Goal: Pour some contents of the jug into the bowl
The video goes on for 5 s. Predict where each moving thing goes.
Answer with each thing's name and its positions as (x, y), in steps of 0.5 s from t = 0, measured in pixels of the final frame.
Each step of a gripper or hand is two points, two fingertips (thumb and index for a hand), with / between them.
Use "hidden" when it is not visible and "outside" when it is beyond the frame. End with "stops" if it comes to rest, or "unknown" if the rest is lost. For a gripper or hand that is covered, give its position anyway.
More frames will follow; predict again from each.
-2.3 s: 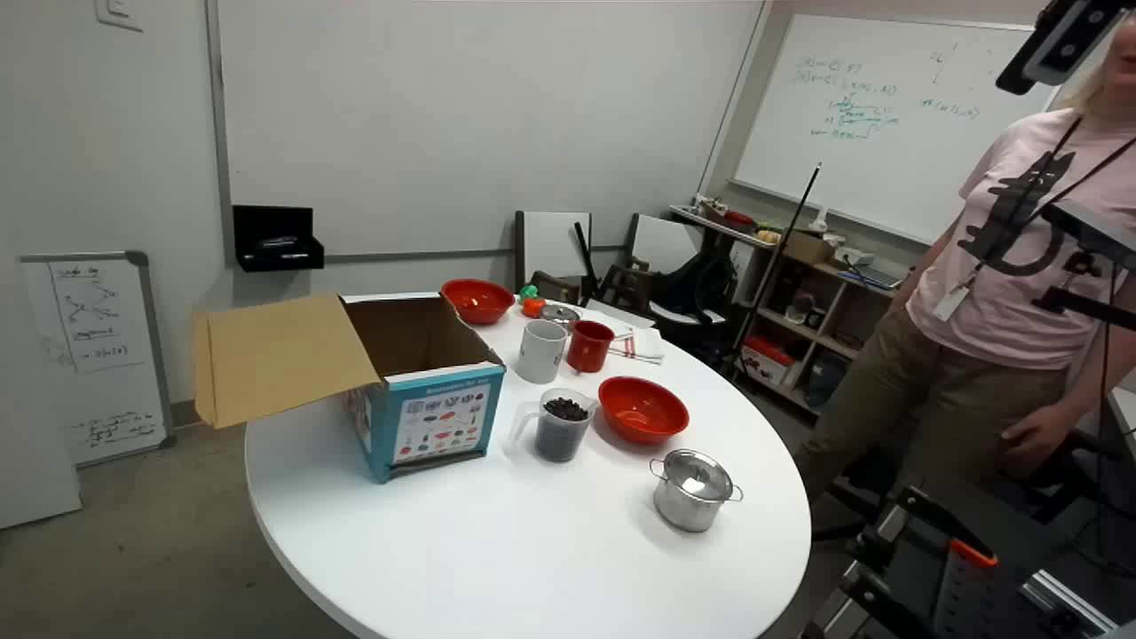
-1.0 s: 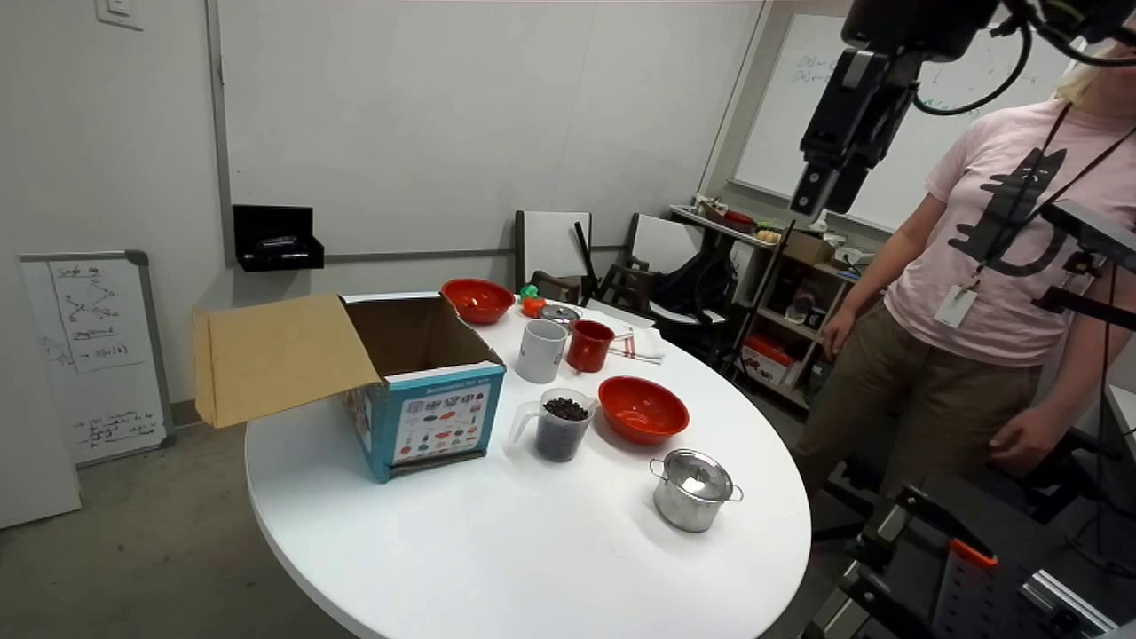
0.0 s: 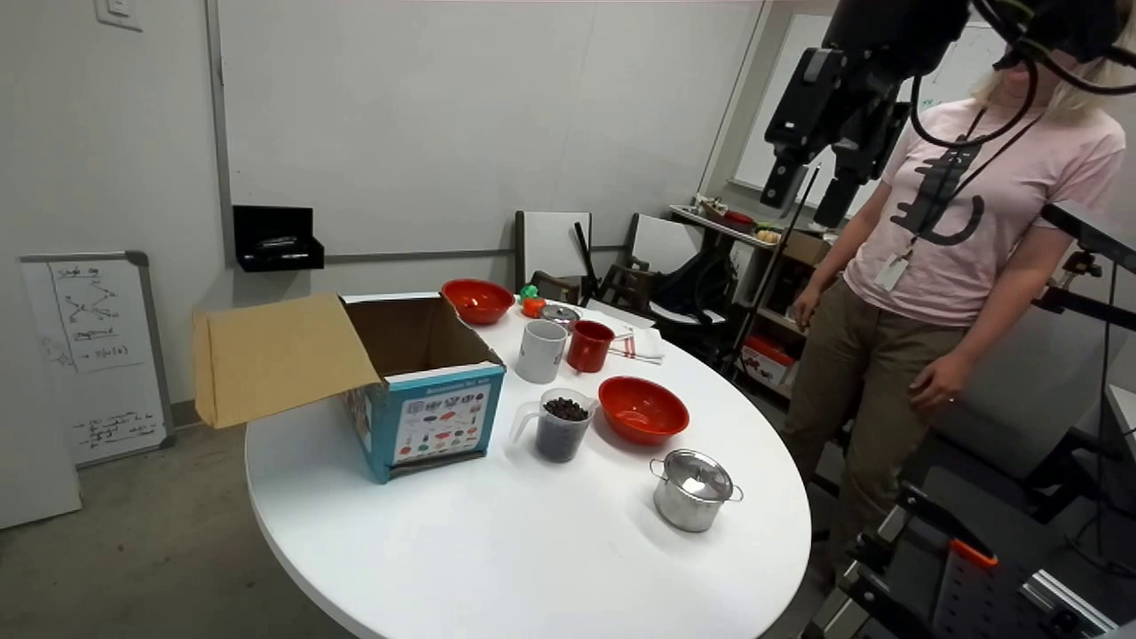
hand on the left: (808, 318)/(799, 330) (816, 294)/(787, 313) (868, 283)/(838, 313) (894, 283)/(888, 295) (910, 321)/(906, 333) (894, 322)/(887, 333) (866, 328)/(857, 338) (849, 339)/(840, 348) (856, 345)/(847, 354) (864, 346)/(855, 355) (867, 344)/(858, 353)
hand on the right: (911, 389)/(912, 405) (990, 372)/(1023, 391) (1025, 349)/(1059, 364) (1033, 351)/(1058, 367) (1052, 393)/(1067, 412) (1028, 427)/(1036, 447) (1004, 437)/(1008, 454) (1006, 437)/(1008, 451) (1019, 449)/(1022, 462) (1019, 455)/(1026, 468) (1020, 456)/(1029, 469)
gripper: (820, 221)/(769, 212) (739, 212)/(669, 178) (663, 246)/(591, 223) (628, 287)/(560, 267) (629, 297)/(563, 275) (628, 302)/(573, 274) (614, 351)/(564, 325) (593, 374)/(548, 349) (569, 389)/(526, 366) (550, 404)/(513, 380) (539, 420)/(506, 396)

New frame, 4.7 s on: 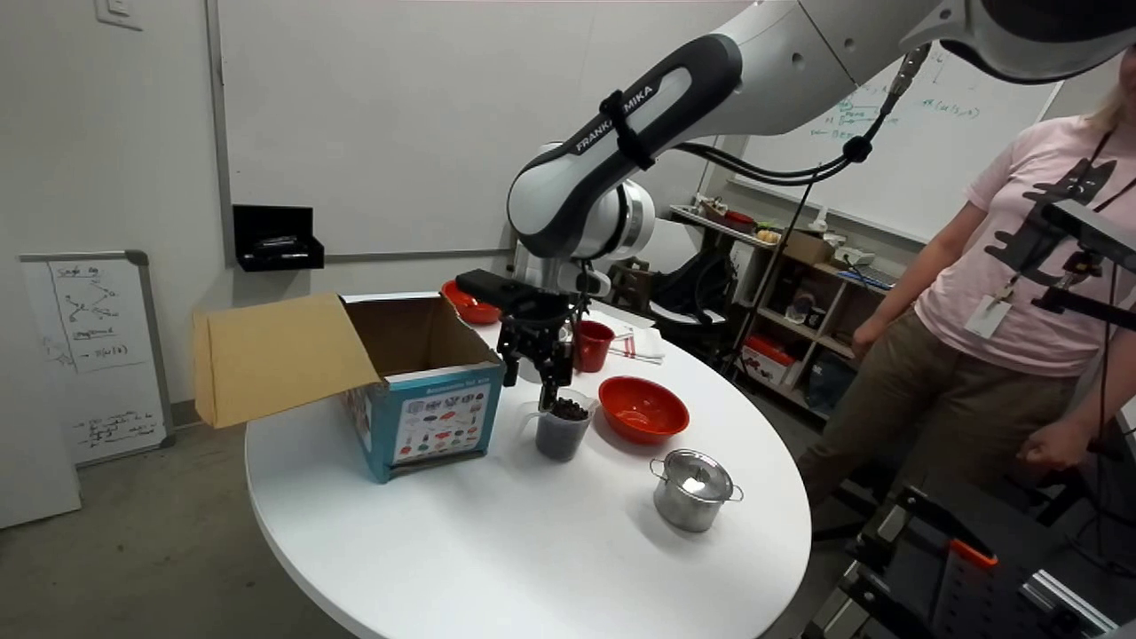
clear plastic jug of dark beans: (561, 426) (559, 425) (557, 423) (554, 422) (548, 419) (543, 418) (541, 418) (540, 416) (535, 407) (541, 377) (579, 351)
hand on the right: (1019, 456)/(1028, 469) (1021, 456)/(1030, 469) (1024, 456)/(1032, 469) (1027, 457)/(1034, 469) (1030, 460)/(1038, 471) (1033, 464)/(1042, 473) stops
gripper: (544, 411)/(510, 387) (539, 428)/(507, 404) (540, 436)/(520, 420) (529, 428)/(526, 425) (524, 421)/(523, 420) (528, 422)/(514, 410) (534, 420)/(507, 397) (518, 414)/(505, 403) (514, 412)/(505, 405) (512, 367)/(502, 359) (561, 338)/(549, 332)

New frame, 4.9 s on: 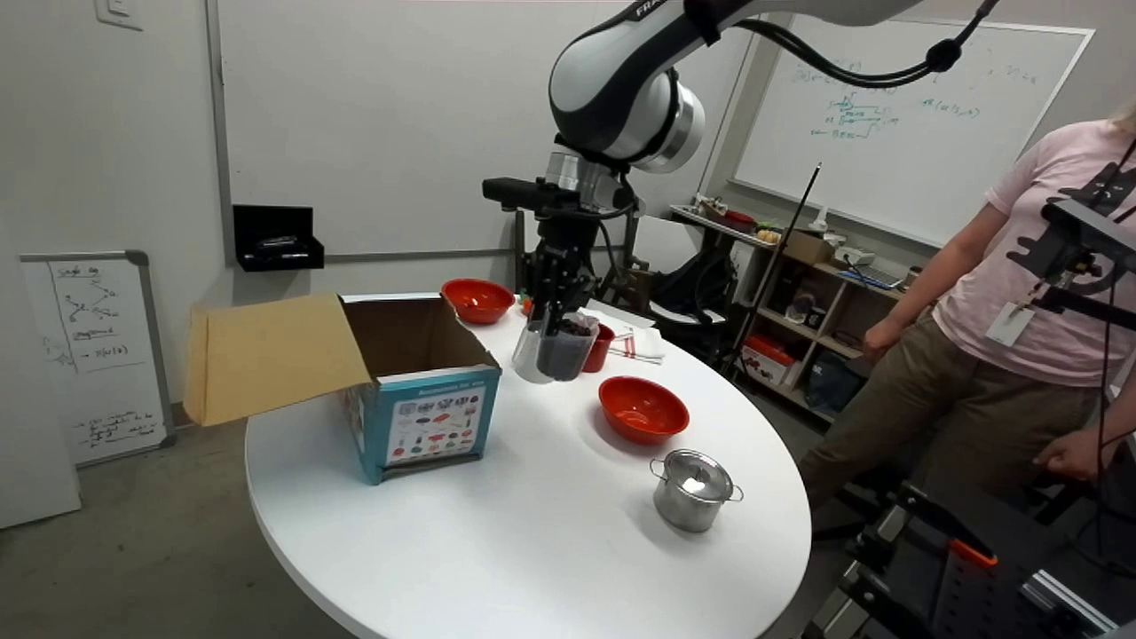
clear plastic jug of dark beans: (564, 346) (619, 365) (673, 383) (690, 367) (695, 356) (680, 356) (657, 365) (648, 364) (640, 354) stops
hand on the left: (879, 348)/(868, 355) (880, 354)/(870, 361) (882, 360)/(872, 367) (874, 361)/(864, 369) (885, 366)/(875, 373) (922, 375)/(911, 382) (948, 389)/(923, 402) (978, 438)/(937, 454) (974, 479)/(957, 493) (978, 486)/(966, 499) outside
hand on the right: (1038, 463)/(1049, 472) (1046, 462)/(1058, 472) (1054, 461)/(1067, 472) (1065, 450)/(1076, 461) (1081, 455)/(1088, 469) (1099, 478)/(1101, 502) (1046, 442)/(1056, 489) (1006, 458)/(1029, 503) (984, 486)/(997, 512) (992, 497)/(999, 515) outside
gripper: (546, 339)/(535, 333) (599, 352)/(587, 344) (672, 367)/(658, 358) (710, 350)/(691, 341) (715, 350)/(694, 342) (689, 347)/(670, 339) (668, 352)/(650, 344) (666, 351)/(649, 342) (659, 335)/(644, 325) (657, 344)/(642, 334) (650, 338)/(636, 329)

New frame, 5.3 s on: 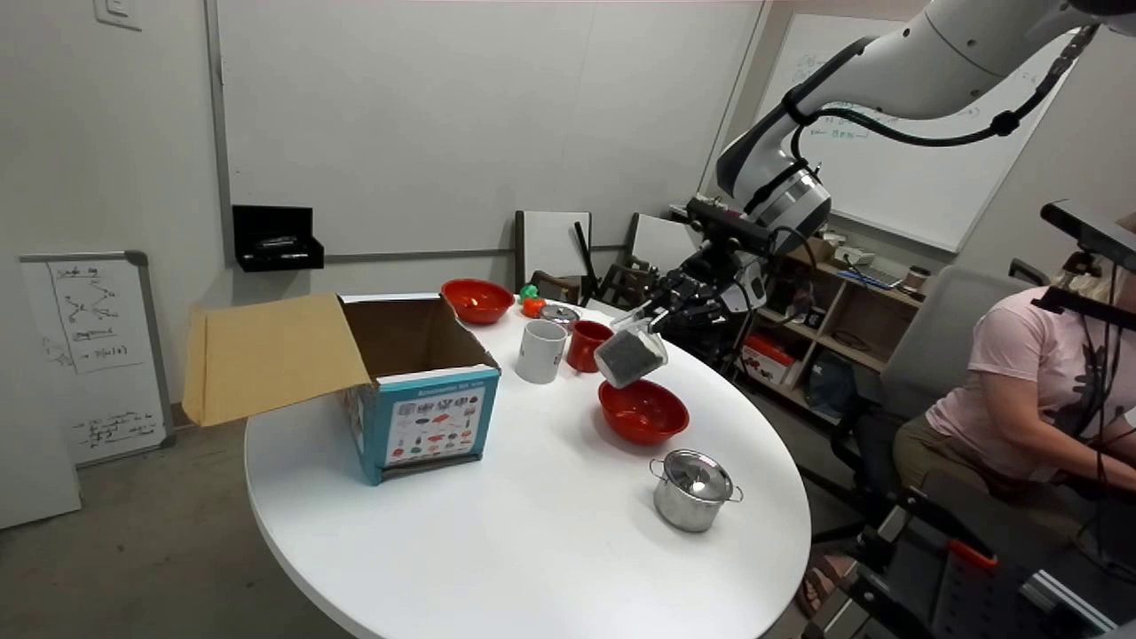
gripper: (651, 335)/(637, 326) (658, 345)/(645, 337) (657, 338)/(644, 330) (654, 327)/(641, 319) (653, 320)/(640, 312) (654, 310)/(641, 302) (652, 308)/(640, 300) (657, 318)/(644, 310) (633, 342)/(622, 333) stops

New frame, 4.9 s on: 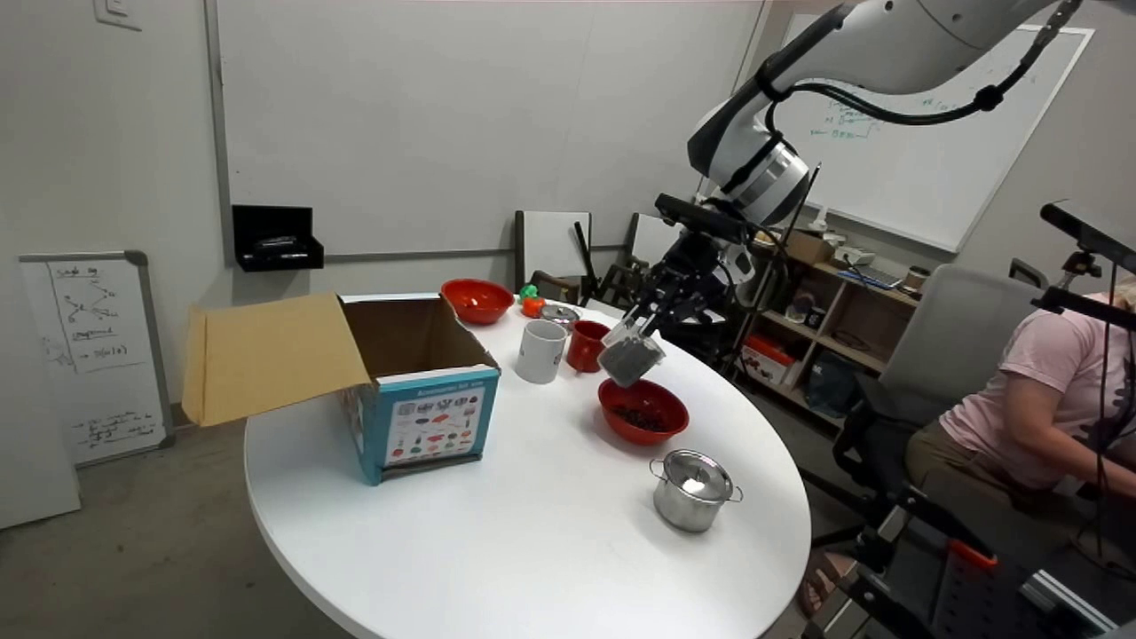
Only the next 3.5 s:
clear plastic jug of dark beans: (630, 355) (614, 343) (603, 360) (601, 393) (598, 414) stops
gripper: (641, 340)/(628, 332) (627, 332)/(611, 325) (610, 355)/(592, 349) (608, 393)/(590, 388) (602, 420)/(585, 415) (594, 429)/(578, 423) (600, 422)/(562, 409) (615, 375)/(564, 354)

